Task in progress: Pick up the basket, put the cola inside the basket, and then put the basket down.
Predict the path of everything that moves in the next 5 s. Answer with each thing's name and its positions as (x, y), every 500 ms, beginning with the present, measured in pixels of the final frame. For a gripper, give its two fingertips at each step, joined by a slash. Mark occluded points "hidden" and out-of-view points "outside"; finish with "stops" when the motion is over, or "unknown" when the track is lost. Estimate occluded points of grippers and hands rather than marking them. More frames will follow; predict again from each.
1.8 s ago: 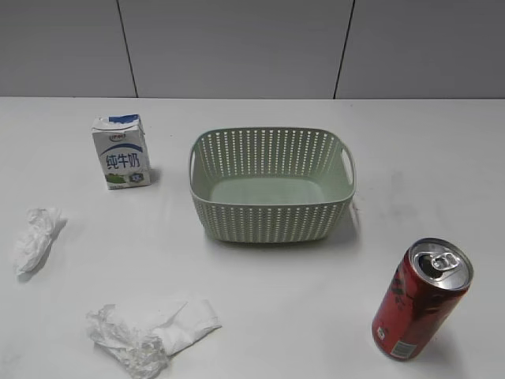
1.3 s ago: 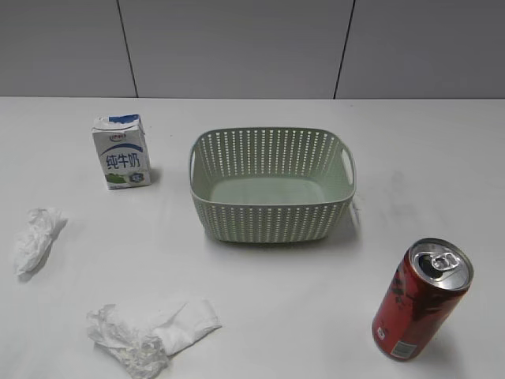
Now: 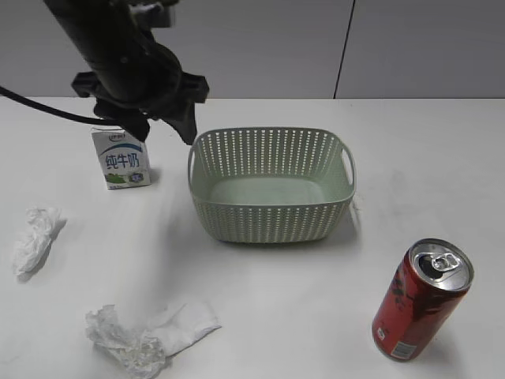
green perforated basket: (272, 185) (272, 185) (269, 184) (257, 181) (232, 186) (208, 197) (215, 188) stops
robot's left gripper: (146, 134)/(187, 139) (171, 178)/(208, 181) (188, 193)/(201, 194) (188, 177)/(188, 177) (147, 195)/(147, 195) (131, 203)/(131, 203) (137, 198)/(137, 198) stops
robot's right gripper: outside outside outside outside outside outside (468, 163)/(503, 167) (403, 236)/(432, 245) (421, 206)/(463, 212) outside outside

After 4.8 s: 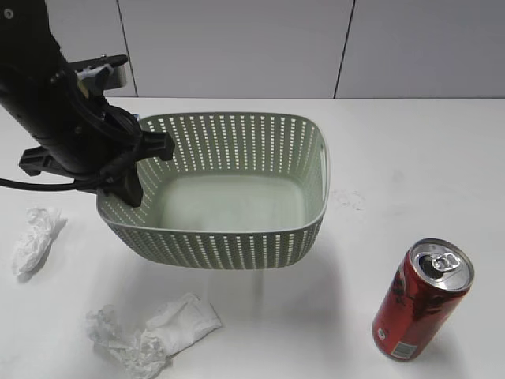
green perforated basket: (214, 190) (214, 195) (214, 200) (214, 204) (214, 203) (214, 201) stops
red cola can: (421, 299) (421, 299) (421, 299) (421, 299) (421, 299) (420, 297) (411, 287) (407, 282) (407, 280) (409, 207) (385, 126)
robot's left gripper: (136, 200)/(136, 200) (136, 199)/(136, 199) (135, 200)/(135, 200) (137, 211)/(137, 211) (137, 210)/(137, 210) stops
robot's right gripper: outside outside outside (367, 142)/outside outside (463, 287)/(476, 227) (423, 286)/(436, 233) (409, 272)/(424, 223) (407, 282)/(420, 238) (409, 241)/(423, 203) (421, 80)/(441, 41)

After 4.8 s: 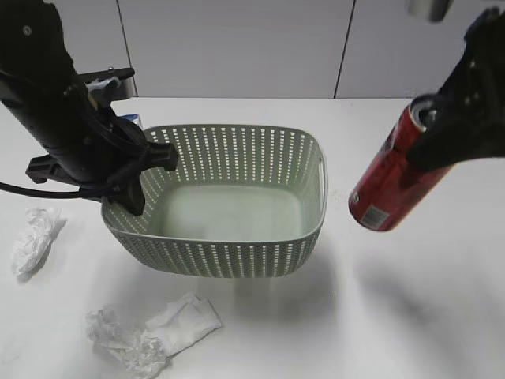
green perforated basket: (215, 201) (220, 195) (230, 185) (227, 187) (231, 189) (235, 192) (240, 194) (240, 194) (242, 192) (243, 188) (244, 183)
red cola can: (410, 163) (349, 72) (292, 145) (280, 164) (285, 163) (289, 163) (294, 162) (295, 161) (296, 159) (295, 154) (294, 148)
robot's left gripper: (138, 208)/(138, 208) (144, 203)/(144, 203) (155, 185)/(155, 185) (151, 186)/(151, 186) (151, 186)/(151, 186) (147, 194)/(147, 194) (160, 200)/(160, 200) (162, 201)/(162, 201) stops
robot's right gripper: (417, 159)/(434, 121) (362, 33)/(385, 3) (278, 140)/(292, 106) (266, 163)/(282, 128) (267, 136)/(293, 97) (290, 16)/outside outside outside outside outside outside

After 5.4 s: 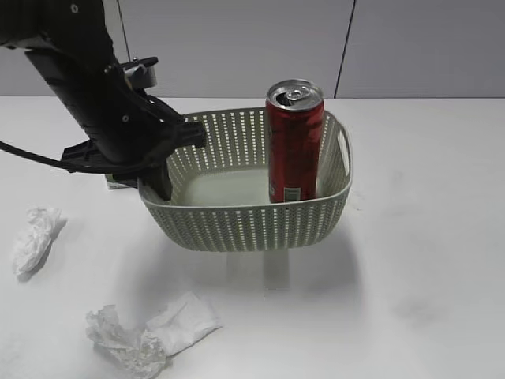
green perforated basket: (245, 180) (260, 176) (266, 192) (264, 201) stops
red cola can: (294, 144) (302, 140) (306, 165) (305, 178) stops
robot's left gripper: (167, 195)/(167, 195) (182, 196)/(182, 196) (194, 202)/(199, 202) (166, 193)/(213, 189) (79, 130)/(131, 125) outside outside outside stops

